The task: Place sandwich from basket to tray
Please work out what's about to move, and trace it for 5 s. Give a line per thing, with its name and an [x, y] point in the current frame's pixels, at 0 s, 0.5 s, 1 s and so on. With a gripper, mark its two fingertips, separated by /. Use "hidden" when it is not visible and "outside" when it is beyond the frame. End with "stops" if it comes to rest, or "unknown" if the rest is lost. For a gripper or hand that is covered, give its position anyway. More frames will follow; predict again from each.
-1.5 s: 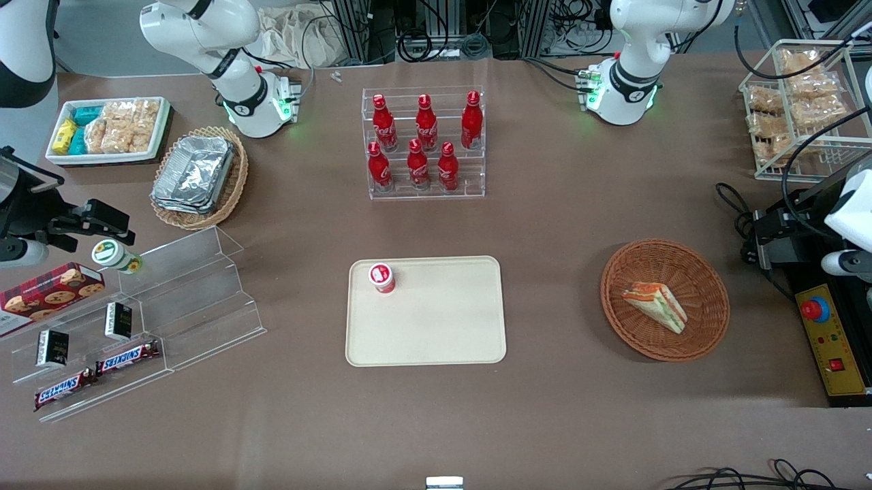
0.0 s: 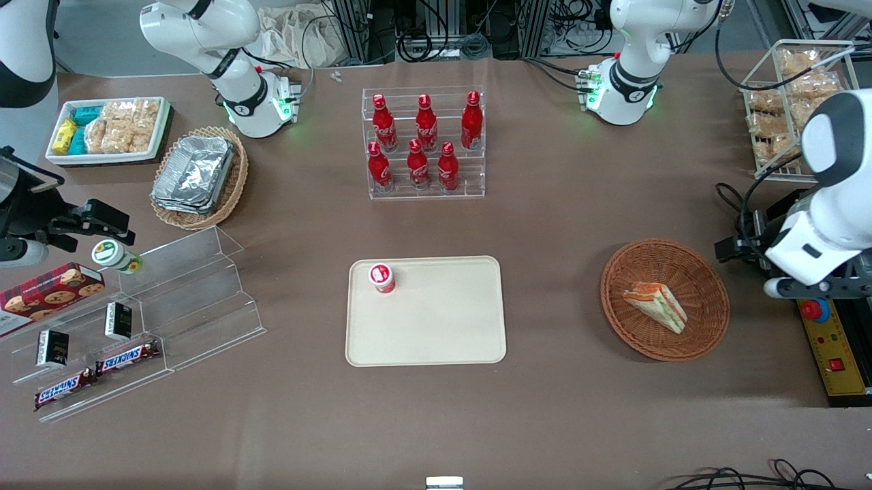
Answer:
wrapped triangular sandwich: [657, 305] [657, 305] [657, 305] [657, 305] [657, 304] [667, 299] [688, 288] [706, 279] [704, 279] [669, 282] [580, 291]
gripper: [720, 260]/[771, 259] [677, 280]/[720, 272] [655, 296]/[690, 278] [651, 304]/[679, 280] [646, 308]/[668, 284] [653, 304]/[662, 294] [682, 284]/[687, 279] [704, 268]/[711, 266] [715, 267]/[723, 266] [675, 262]/[683, 262] [568, 259]/[576, 260]

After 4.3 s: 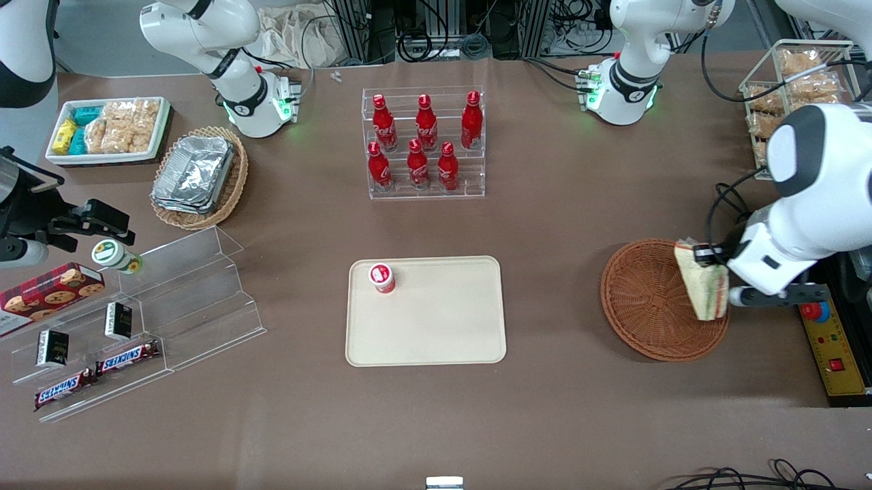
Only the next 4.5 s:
wrapped triangular sandwich: [703, 279] [614, 288] [525, 296] [492, 301] [482, 302] stops
gripper: [701, 265]/[709, 264] [610, 256]/[617, 257] [512, 274]/[518, 275] [490, 284]/[496, 284] [481, 288]/[487, 288] [472, 290]/[498, 291] [469, 293]/[506, 294] [543, 283]/[587, 282] [689, 271]/[739, 265] [708, 260]/[761, 256]

